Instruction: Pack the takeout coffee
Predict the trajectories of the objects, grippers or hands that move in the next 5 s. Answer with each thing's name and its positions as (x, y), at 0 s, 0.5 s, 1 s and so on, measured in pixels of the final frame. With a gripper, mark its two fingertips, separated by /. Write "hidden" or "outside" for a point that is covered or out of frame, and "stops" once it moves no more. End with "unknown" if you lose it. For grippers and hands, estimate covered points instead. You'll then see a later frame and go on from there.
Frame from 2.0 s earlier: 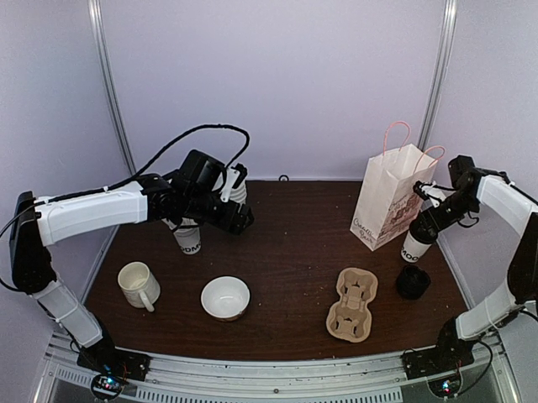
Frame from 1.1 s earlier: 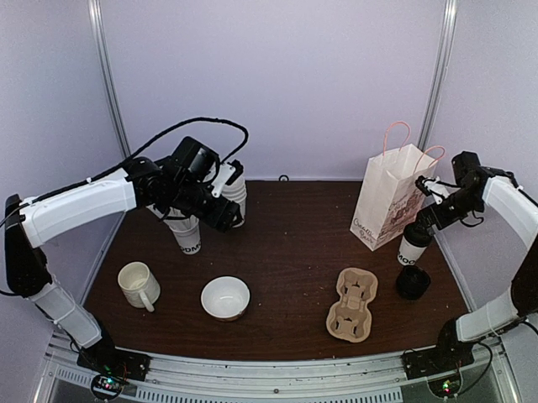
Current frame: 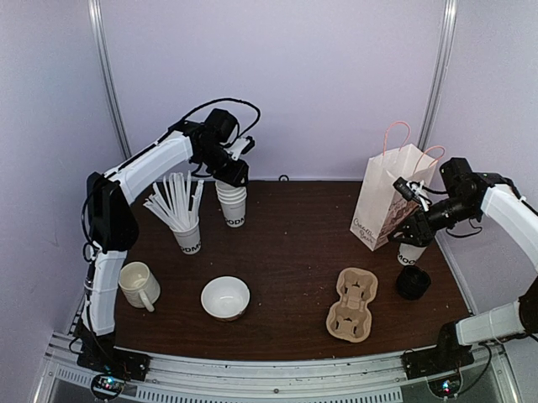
stack of white paper cups: (233, 205) (233, 205) (233, 205) (235, 203) (237, 192) (234, 190) (230, 192) (227, 195) (222, 188) (232, 210) (232, 210)
single white paper cup: (231, 197) (231, 197) (231, 197) (233, 195) (236, 185) (233, 183) (229, 186) (225, 189) (222, 183) (227, 186) (235, 157)
robot's left gripper: (236, 181)/(247, 185) (240, 188)/(244, 190) (242, 189)/(242, 189) (240, 182)/(240, 182) (243, 174)/(243, 174) (240, 173)/(240, 173) (237, 180)/(237, 180) (235, 177)/(235, 177) (234, 173)/(234, 173) (235, 177)/(235, 178) (235, 137)/(235, 137)

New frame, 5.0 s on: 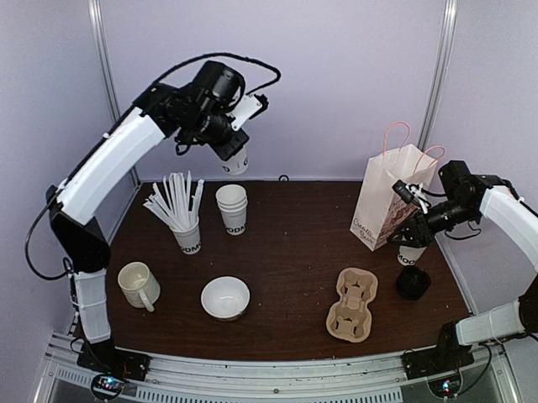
single white paper cup: (233, 153) (269, 213) (279, 254) (284, 259) (284, 267) stops
robot's left gripper: (236, 142)/(236, 142) (273, 203)/(273, 203) (288, 244)/(288, 244) (290, 255)/(290, 256) (290, 254)/(294, 266) (288, 251)/(294, 266) (288, 250)/(294, 266) (287, 246)/(294, 265) stops
robot's right gripper: (388, 240)/(395, 232) (406, 261)/(412, 244) (420, 295)/(425, 278) (417, 292)/(422, 277) (412, 292)/(415, 283) (412, 289)/(414, 284) (413, 286)/(414, 283) (417, 277)/(417, 276) (413, 287)/(414, 285) (411, 286)/(413, 283) (409, 287)/(412, 281)

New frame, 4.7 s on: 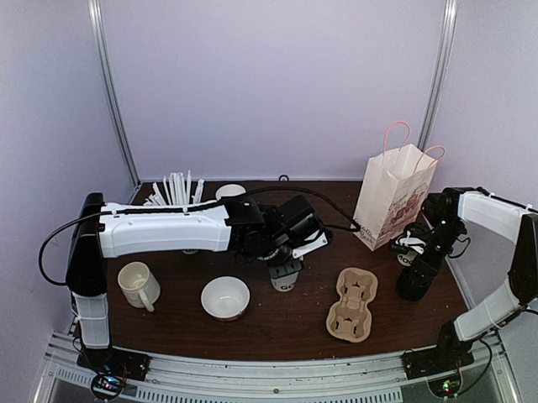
robot's right gripper: (410, 286)/(413, 282) (409, 286)/(411, 282) (409, 286)/(412, 282) (410, 287)/(412, 284) (415, 280)/(416, 278) (409, 296)/(412, 285) (406, 298)/(408, 292) (406, 298)/(408, 292) (405, 296)/(406, 292) (404, 296)/(405, 293) (405, 290)/(406, 289)

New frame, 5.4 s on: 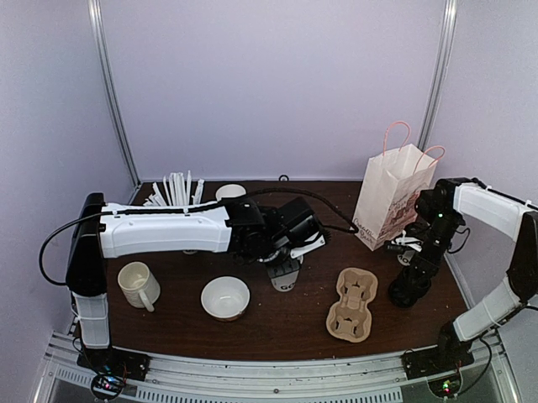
black plastic lid: (410, 280) (410, 279) (409, 277) (409, 273) (409, 272) (409, 271) (411, 269) (414, 266) (409, 237) (385, 213) (377, 207)
robot's left gripper: (282, 244)/(289, 264) (282, 244)/(289, 264) (289, 237)/(296, 257) (351, 220)/(371, 240) (364, 254)/(384, 266) (379, 251)/(398, 260) (382, 254)/(401, 262) (383, 259)/(402, 266) (362, 245)/(382, 261) (366, 194)/(381, 233) (366, 190)/(383, 227)
robot's right gripper: (411, 287)/(411, 286) (414, 286)/(414, 285) (412, 284)/(412, 284) (409, 280)/(409, 279) (409, 279)/(409, 279) (410, 278)/(410, 278) (412, 276)/(412, 276) (414, 273)/(414, 272) (411, 249)/(411, 249) (388, 212)/(388, 212) (383, 216)/(382, 215)

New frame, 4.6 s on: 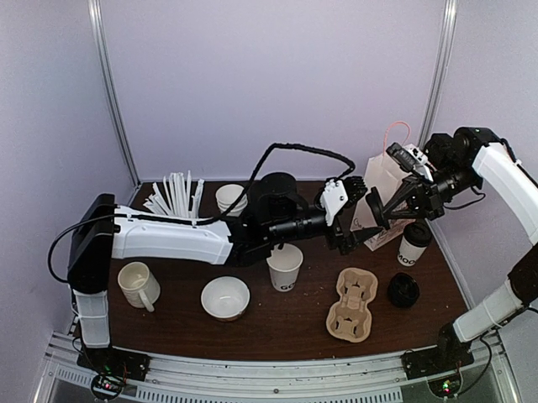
black plastic lid: (377, 208) (377, 207) (376, 204) (371, 206) (327, 201) (289, 236) (285, 247) (284, 253) (284, 255) (285, 253) (280, 249)
robot's left gripper: (366, 191)/(382, 231) (366, 190)/(383, 226) (362, 191)/(381, 223) (359, 194)/(376, 222) (311, 186)/(329, 211) (276, 222)/(288, 246) (272, 241)/(283, 264) (273, 241)/(283, 264) (274, 244)/(284, 268) (276, 241)/(286, 264) (270, 235)/(280, 259)
robot's right gripper: (384, 215)/(383, 215) (383, 215)/(382, 214) (381, 213)/(381, 213) (384, 219)/(379, 214) (382, 223)/(383, 215) (364, 228)/(366, 220) (362, 233)/(365, 226) (360, 237)/(363, 229) (359, 239)/(362, 231) (360, 242)/(362, 234) (359, 244)/(362, 235)

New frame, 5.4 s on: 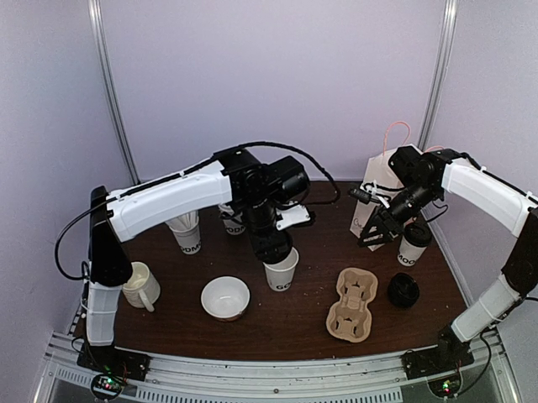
robot's left gripper: (265, 233)/(273, 258) (266, 237)/(274, 262) (267, 238)/(275, 264) (268, 239)/(276, 266) (270, 233)/(279, 266) (241, 196)/(260, 221) (247, 241)/(261, 244) (254, 242)/(273, 243) (259, 246)/(272, 247) (262, 247)/(271, 246) (258, 245)/(273, 246)
robot's right gripper: (359, 245)/(362, 237) (359, 246)/(362, 238) (358, 248)/(361, 240) (358, 248)/(361, 240) (358, 248)/(360, 240) (344, 234)/(347, 227) (306, 248)/(309, 248) (298, 249)/(303, 250) (294, 248)/(299, 250) (296, 252)/(300, 255) (294, 247)/(300, 249)

